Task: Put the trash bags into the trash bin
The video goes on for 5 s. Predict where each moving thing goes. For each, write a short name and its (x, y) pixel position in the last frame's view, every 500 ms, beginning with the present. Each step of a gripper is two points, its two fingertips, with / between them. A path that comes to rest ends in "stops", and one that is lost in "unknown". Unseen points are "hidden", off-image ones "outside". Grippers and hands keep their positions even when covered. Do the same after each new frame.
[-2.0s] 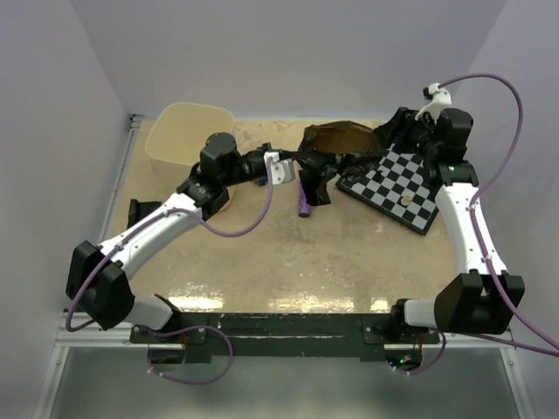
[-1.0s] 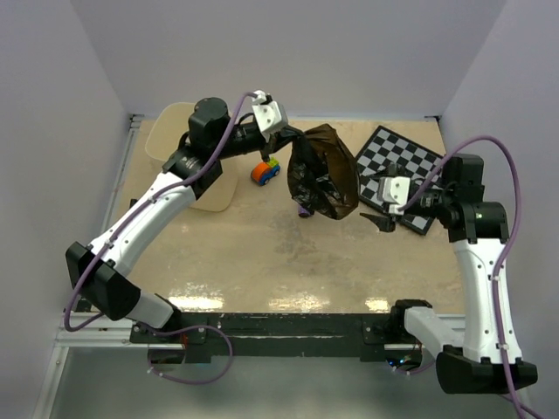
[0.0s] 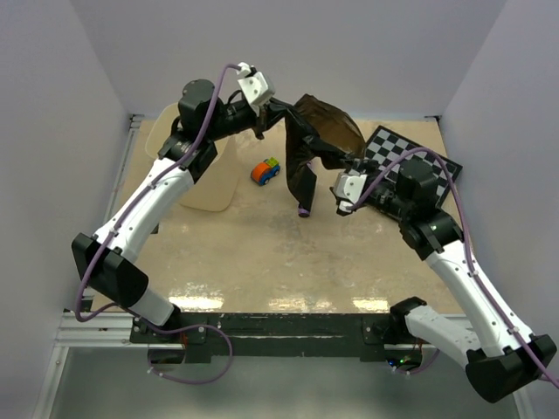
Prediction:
unrolled black trash bag: (321, 147) (318, 147) (314, 147) (305, 155) (298, 177) (301, 178) (298, 177) (295, 176) (295, 176) (304, 182) (313, 188)
robot's left gripper: (293, 108)/(293, 108) (293, 113)/(293, 113) (287, 113)/(287, 113) (281, 119)/(285, 135) (261, 136)/(265, 166) (292, 152)/(291, 178) (304, 151)/(304, 151) (273, 128)/(273, 128) (281, 139)/(280, 165) (311, 152)/(307, 179) (333, 154)/(333, 168)
robot's right gripper: (330, 187)/(338, 160) (332, 176)/(345, 147) (334, 172)/(351, 143) (326, 163)/(326, 162) (323, 158)/(323, 158) (321, 155)/(321, 155) (316, 181)/(319, 170) (330, 175)/(330, 175) (336, 163)/(336, 163) (339, 156)/(339, 156) (339, 155)/(339, 155)

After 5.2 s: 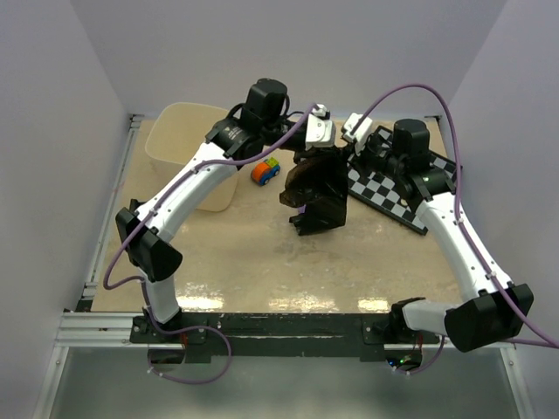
unrolled black trash bag: (317, 190) (300, 172) (291, 159) (280, 150) (288, 176) (316, 189) (323, 188) (321, 184) (325, 189) (329, 195) (330, 196)
robot's left gripper: (339, 152)/(339, 152) (292, 134)/(292, 134) (281, 125)/(281, 125) (248, 112)/(248, 112) (236, 120)/(241, 140) (307, 155)/(307, 179) (324, 150)/(329, 172) (332, 173)/(332, 173) (302, 155)/(302, 171) (305, 159)/(309, 175) (306, 143)/(316, 166)
robot's right gripper: (341, 154)/(341, 154) (336, 164)/(337, 162) (327, 173)/(330, 167) (334, 167)/(334, 167) (345, 165)/(345, 165) (341, 147)/(341, 147) (343, 144)/(343, 144) (351, 131)/(351, 131) (359, 147)/(359, 147) (363, 152)/(363, 152) (353, 153)/(353, 153)

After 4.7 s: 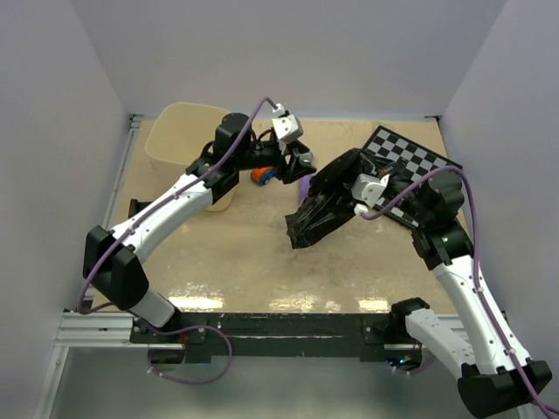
unrolled black trash bag: (329, 197) (330, 196) (326, 191) (321, 184) (312, 171) (307, 150) (305, 146) (307, 155) (310, 163) (306, 157) (306, 150)
robot's left gripper: (309, 151)/(316, 169) (316, 150)/(325, 173) (315, 144)/(327, 164) (301, 145)/(304, 150) (301, 128)/(301, 128) (293, 103)/(293, 103) (284, 99)/(284, 99) (292, 113)/(292, 113) (297, 115)/(297, 115) (288, 99)/(300, 121) (228, 83)/(256, 104)
robot's right gripper: (359, 151)/(359, 151) (350, 148)/(350, 148) (350, 145)/(350, 145) (355, 140)/(355, 140) (351, 161)/(360, 145) (346, 156)/(361, 126) (333, 166)/(340, 133) (327, 146)/(342, 115) (314, 152)/(325, 125) (315, 137)/(315, 137) (328, 117)/(328, 117)

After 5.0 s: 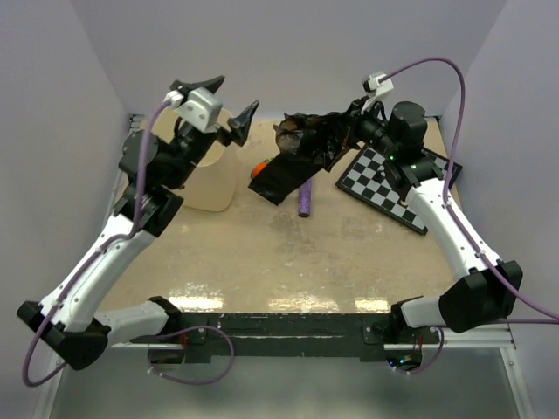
unrolled black trash bag: (306, 150) (311, 153) (316, 154) (324, 146) (332, 161) (324, 161) (319, 150) hidden hidden hidden (306, 145)
robot's left gripper: (227, 78)/(259, 100) (294, 172)/(304, 188) (303, 150)/(311, 160) (297, 154)/(297, 154) (262, 158)/(262, 158) (248, 152)/(248, 152) (258, 142)/(258, 142) (266, 44)/(266, 44) (247, 24)/(247, 24) (264, 218)/(264, 218) (270, 149)/(270, 149)
robot's right gripper: (327, 118)/(327, 118) (331, 112)/(331, 112) (332, 119)/(332, 119) (351, 113)/(351, 113) (375, 124)/(375, 124) (383, 131)/(383, 131) (364, 124)/(364, 124) (361, 9)/(361, 9) (409, 23)/(409, 23) (361, 182)/(361, 182) (338, 143)/(338, 143)

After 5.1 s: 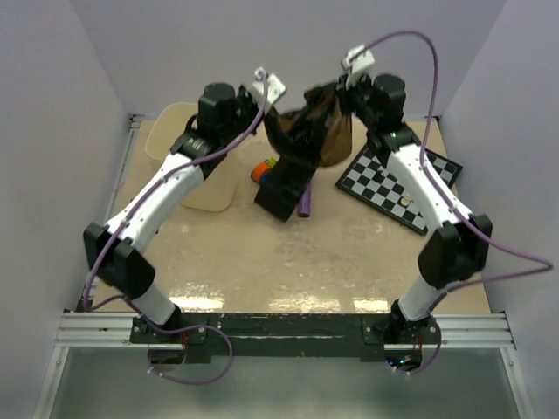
unrolled black trash bag: (306, 145) (314, 60) (316, 164) (322, 187) (320, 89) (322, 43) (337, 233) (313, 190) (318, 14) (315, 227) (312, 218)
robot's left gripper: (265, 104)/(265, 104) outside (267, 223)/(267, 223) (273, 158)/(273, 158) outside (286, 107)/(286, 107) (266, 220)/(266, 220) (264, 172)/(264, 172) outside (288, 153)/(288, 153) (267, 197)/(267, 197)
robot's right gripper: (336, 86)/(336, 86) outside (351, 203)/(351, 203) (336, 168)/(336, 168) outside (365, 62)/(365, 62) (365, 179)/(365, 179) (340, 156)/(340, 156) outside (338, 125)/(338, 125) (351, 173)/(351, 173)

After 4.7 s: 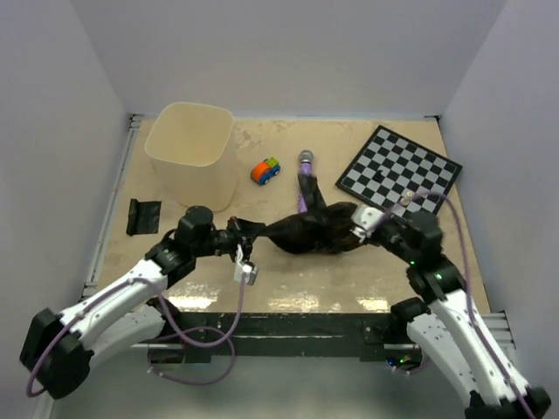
unrolled black trash bag: (315, 227) (309, 210) (312, 167) (314, 123) (314, 76) (314, 29) (308, 134) (319, 219) (322, 243) (319, 253) (317, 263)
robot's left gripper: (264, 226)/(264, 226) (263, 156)/(263, 156) outside (283, 199)/(283, 199) (275, 197)/(275, 197) (252, 29)/(252, 29) (299, 115)/(299, 115) (277, 201)/(277, 201) (259, 129)/(259, 129) outside (258, 243)/(258, 243)
robot's right gripper: (353, 214)/(353, 214) (340, 169)/(340, 169) outside (334, 212)/(334, 212) (338, 192)/(338, 192) (341, 15)/(341, 15) (335, 66)/(335, 66) (370, 195)/(370, 195) (337, 130)/(337, 130) outside (351, 244)/(351, 244)

